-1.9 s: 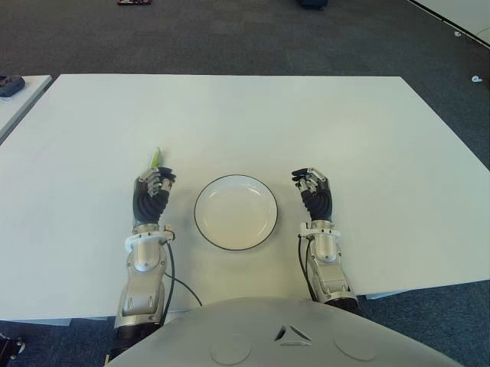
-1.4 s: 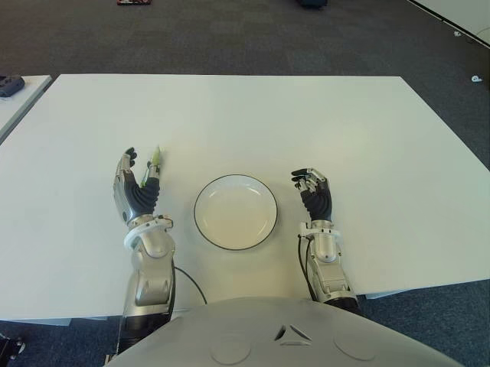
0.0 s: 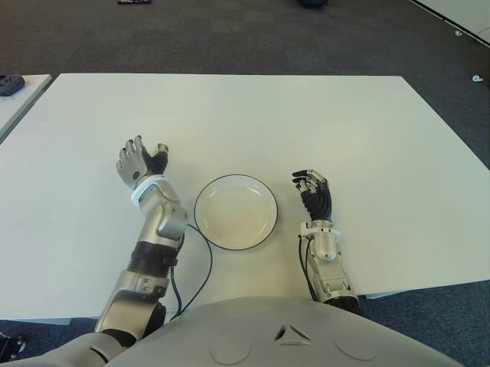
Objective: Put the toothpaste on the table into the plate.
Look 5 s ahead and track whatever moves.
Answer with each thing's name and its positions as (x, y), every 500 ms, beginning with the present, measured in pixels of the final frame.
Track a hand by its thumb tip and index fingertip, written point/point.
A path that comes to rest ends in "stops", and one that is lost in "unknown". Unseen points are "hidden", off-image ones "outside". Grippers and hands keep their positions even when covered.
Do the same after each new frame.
green toothpaste tube: hidden (148, 173) (145, 179) (142, 184) (140, 186) (139, 187) (139, 187) (139, 187) (146, 185) (154, 171) (151, 161)
left robot hand: (165, 145)/(140, 136) (173, 155)/(148, 146) (172, 169)/(148, 160) (162, 181)/(137, 171) (149, 189)/(124, 178) (145, 200)/(119, 188) (148, 200)/(123, 188) (150, 198)/(129, 184) (159, 194)/(141, 179) (160, 179)/(147, 165) (154, 167)/(145, 153)

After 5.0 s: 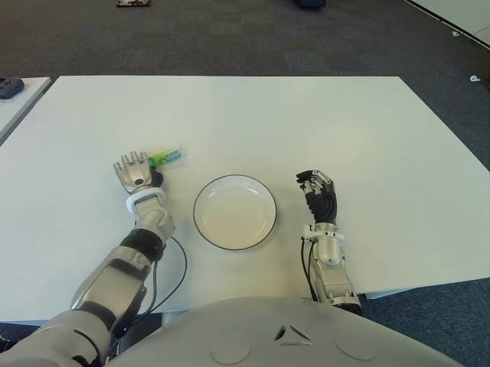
green toothpaste tube: (151, 161) (147, 160) (150, 162) (150, 164) (150, 165) (150, 165) (151, 166) (156, 167) (171, 179) (176, 183) (177, 183)
left robot hand: (154, 167)/(145, 153) (149, 166)/(140, 154) (144, 167)/(139, 156) (143, 168)/(139, 157) (143, 168)/(140, 158) (143, 169)/(140, 158) (144, 169)/(143, 160) (149, 168)/(151, 161) (157, 163)/(163, 160) (177, 160)/(187, 158) (202, 164)/(212, 163)

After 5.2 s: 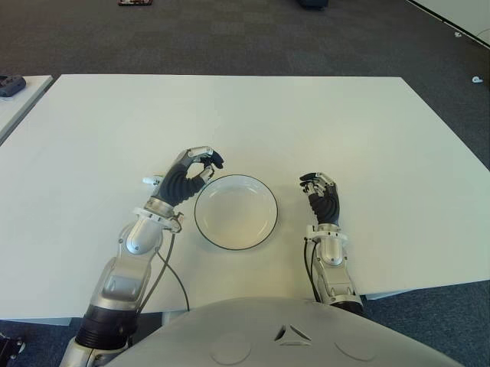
left robot hand: (211, 167)/(221, 167) (209, 173)/(217, 167) (183, 153)/(191, 145) (184, 160)/(191, 147) (185, 166)/(191, 149) (186, 173)/(191, 151) (187, 187)/(197, 167) (189, 195)/(201, 177) (191, 192)/(202, 175) (194, 182)/(203, 166) (197, 176)/(203, 159)

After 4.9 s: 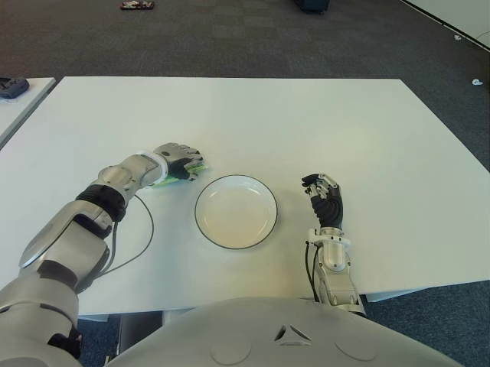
green toothpaste tube: (176, 177) (173, 177) (171, 177) (165, 177) hidden hidden hidden hidden (158, 180) stops
left robot hand: (197, 177)/(203, 160) (197, 172)/(202, 155) (194, 168)/(199, 154) (189, 164)/(197, 155) (185, 162)/(195, 157) (184, 164)/(193, 159) (183, 164)/(193, 160) (182, 166)/(192, 161) (181, 161)/(191, 156) (180, 154)/(190, 145) (178, 148)/(189, 138)

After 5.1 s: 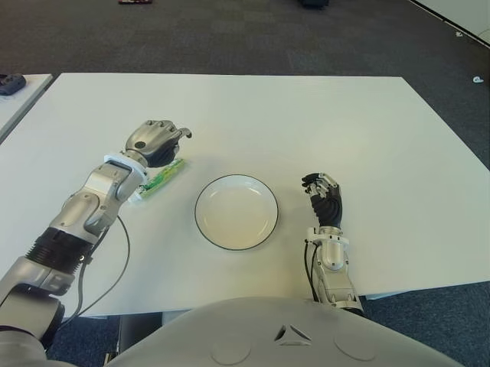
green toothpaste tube: (158, 180) (158, 180) (158, 180) (158, 180) (158, 180) (158, 180) (158, 181) (156, 182) (157, 183) (156, 186) (137, 187)
left robot hand: (178, 147)/(189, 137) (175, 148)/(183, 138) (167, 154)/(167, 144) (174, 162)/(161, 140) (179, 170)/(160, 147) (181, 178)/(160, 158) (182, 185)/(160, 168) (179, 187)/(158, 170) (179, 188)/(159, 172) (175, 190)/(160, 174) (158, 189)/(146, 172)

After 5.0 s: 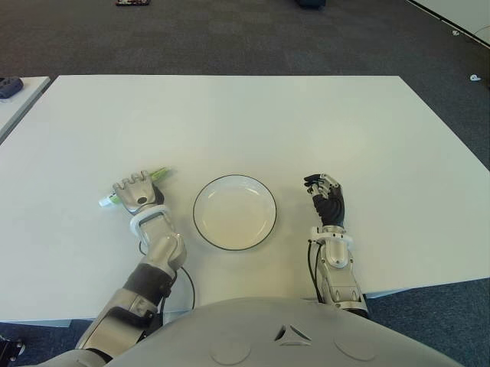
left robot hand: (157, 189)/(145, 172) (157, 190)/(147, 174) (156, 190)/(146, 174) (156, 189)/(146, 173) (156, 183)/(149, 167) (157, 165)/(152, 146) (155, 152)/(151, 134) (150, 147)/(150, 131) (141, 154)/(145, 144) (139, 175)/(134, 161) (141, 180)/(137, 170)

